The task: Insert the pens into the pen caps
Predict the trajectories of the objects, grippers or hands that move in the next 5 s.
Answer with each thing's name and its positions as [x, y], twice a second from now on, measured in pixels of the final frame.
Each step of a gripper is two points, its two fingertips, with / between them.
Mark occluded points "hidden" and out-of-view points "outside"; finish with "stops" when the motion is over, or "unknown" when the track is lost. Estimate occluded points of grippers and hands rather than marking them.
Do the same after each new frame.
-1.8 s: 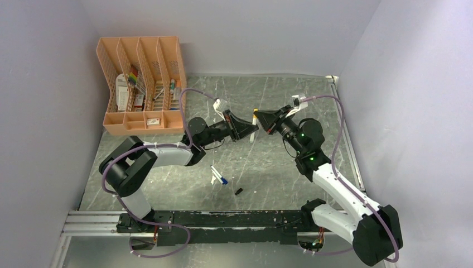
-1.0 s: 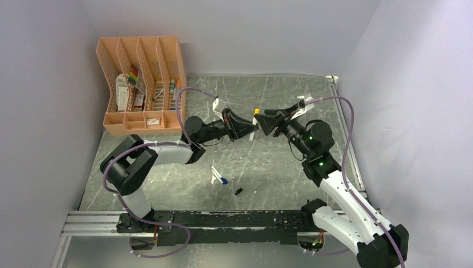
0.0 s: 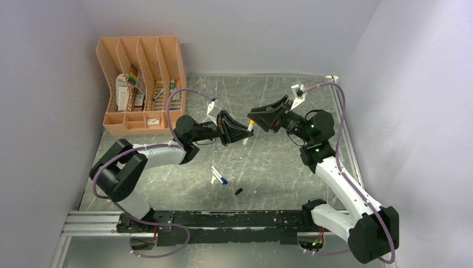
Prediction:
white pen with yellow cap: [248, 130] [248, 130] [249, 130] [249, 130] [249, 131] [246, 133] [244, 133] [242, 133] [239, 133] [236, 131] [236, 130]
robot's left gripper: [253, 132]/[253, 132] [253, 131]/[253, 131] [253, 130]/[253, 130] [253, 130]/[253, 130] [252, 130]/[252, 130] [249, 132]/[249, 132] [246, 132]/[246, 132] [245, 133]/[245, 133] [242, 132]/[242, 132] stops
robot's right gripper: [249, 113]/[252, 109] [248, 114]/[251, 110] [248, 114]/[250, 111] [249, 113]/[249, 112] [249, 113]/[250, 113] [246, 116]/[246, 115] [243, 117]/[244, 116] [241, 118]/[242, 117] [239, 119]/[239, 118] [236, 118]/[237, 117] [235, 117]/[236, 116]

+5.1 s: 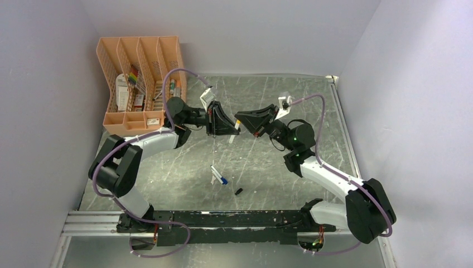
white pen with yellow cap: [236, 130] [239, 129] [247, 112] [244, 118] hidden hidden [227, 130] stops
white pen with blue cap: [219, 175] [219, 175] [219, 175] [219, 175] [219, 175] [219, 175] [219, 175] [219, 175] [220, 174] hidden [229, 156]
robot's left gripper: [239, 130]/[239, 130] [243, 131]/[243, 131] [251, 114]/[251, 114] [238, 127]/[238, 127] [230, 129]/[230, 129] [226, 127]/[230, 130] [226, 107]/[231, 109] [207, 115]/[211, 116] [206, 115]/[210, 116] [208, 116]/[212, 117] [213, 124]/[221, 125]
robot's right gripper: [235, 117]/[236, 116] [242, 117]/[245, 115] [264, 109]/[276, 109] [259, 129]/[270, 130] [256, 135]/[267, 136] [256, 136]/[266, 137] [241, 161]/[243, 160] [218, 175]/[225, 171] [221, 174]/[226, 171] [225, 169]/[227, 168] [229, 161]/[231, 160]

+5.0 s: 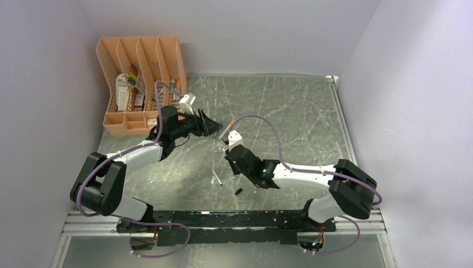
white pen with blue cap: [229, 156] [232, 148] [242, 141] [239, 144] [237, 145] [236, 144] [233, 133] [229, 130] stops
robot's left gripper: [213, 124]/[222, 125] [219, 130]/[225, 131] [218, 129]/[224, 129] [214, 129]/[222, 129] [214, 129]/[221, 129] [214, 130]/[221, 130] [213, 131]/[221, 131] [211, 130]/[219, 131] [211, 129]/[216, 130] [206, 126]/[216, 126] [189, 124]/[200, 121]
robot's right gripper: [230, 160]/[232, 159] [232, 151]/[234, 150] [243, 144]/[244, 143] [234, 146]/[236, 146] [236, 145]/[237, 145] [241, 153]/[242, 153] [243, 136]/[244, 136] [239, 123]/[240, 123] [242, 125]/[243, 125] [222, 162]/[231, 157] [213, 173]/[220, 168]

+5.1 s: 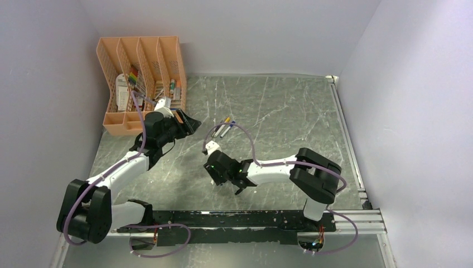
white pen with black tip: [217, 178] hidden [228, 145] [235, 130] [235, 128] [235, 128] hidden [242, 129] [242, 127] hidden [230, 122]
robot's left gripper: [189, 125]/[199, 122] [189, 126]/[199, 124] [207, 121]/[211, 125] [231, 137]/[231, 142] [239, 132]/[238, 138] [241, 137]/[241, 137] [245, 134]/[245, 134] [244, 135]/[244, 135] [246, 127]/[247, 130] [245, 130]/[245, 130] [234, 123]/[234, 123]
robot's right gripper: [213, 176]/[220, 170] [216, 174]/[217, 173] [233, 137]/[233, 137] [236, 124]/[237, 124] [235, 125]/[236, 125] [235, 126]/[237, 124] [237, 121]/[241, 119] [241, 123]/[242, 122] [239, 121]/[240, 120] [237, 123]/[241, 121] [250, 128]/[261, 125]

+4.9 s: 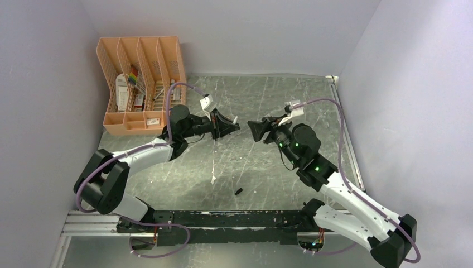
white pen with black tip: [234, 124] [223, 117] [221, 115] [220, 115] [219, 116] [218, 117] [218, 118] [218, 117] [223, 118] [233, 121] [240, 123]
black pen cap: [239, 191] [239, 191] [239, 191] hidden hidden hidden hidden hidden [250, 107] [246, 105] [244, 105]
robot's left gripper: [239, 126]/[239, 126] [227, 120]/[227, 120] [226, 117]/[226, 117] [224, 116]/[224, 116] [222, 117]/[222, 117] [222, 118]/[222, 118] [222, 119]/[222, 119] [221, 118]/[221, 118] [230, 119]/[230, 119] [240, 125]/[240, 125] [248, 126]/[248, 126]
robot's right gripper: [249, 121]/[262, 118] [248, 179]/[249, 179] [242, 190]/[254, 186] [236, 189]/[245, 187] [234, 193]/[244, 190] [233, 193]/[242, 190] [235, 190]/[239, 188] [239, 171]/[241, 171] [255, 109]/[256, 109] [247, 100]/[248, 100] [243, 102]/[244, 102]

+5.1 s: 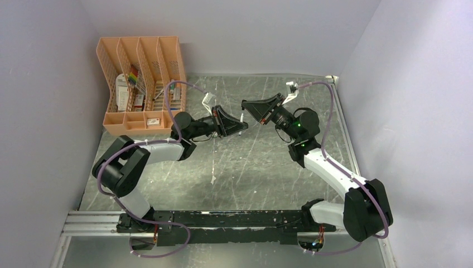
black pen cap: [243, 106] [243, 106] [243, 107] [243, 107] [245, 109] [247, 110] [250, 111] [250, 113] [241, 111] hidden hidden
robot's left gripper: [248, 126]/[248, 126] [248, 125]/[248, 125] [247, 124]/[247, 124] [247, 125]/[247, 125] [248, 124]/[248, 124] [250, 123]/[250, 123] [252, 124]/[252, 124] [252, 125]/[252, 125] [239, 123]/[239, 123] [236, 132]/[236, 132] [233, 134]/[235, 135]
robot's right gripper: [243, 102]/[244, 102] [243, 103]/[244, 102] [242, 103]/[243, 102] [242, 105]/[243, 104] [243, 107]/[244, 107] [246, 108]/[247, 107] [249, 110]/[250, 110] [250, 111]/[251, 110] [259, 114]/[265, 112] [258, 122]/[265, 120] [258, 126]/[264, 124]

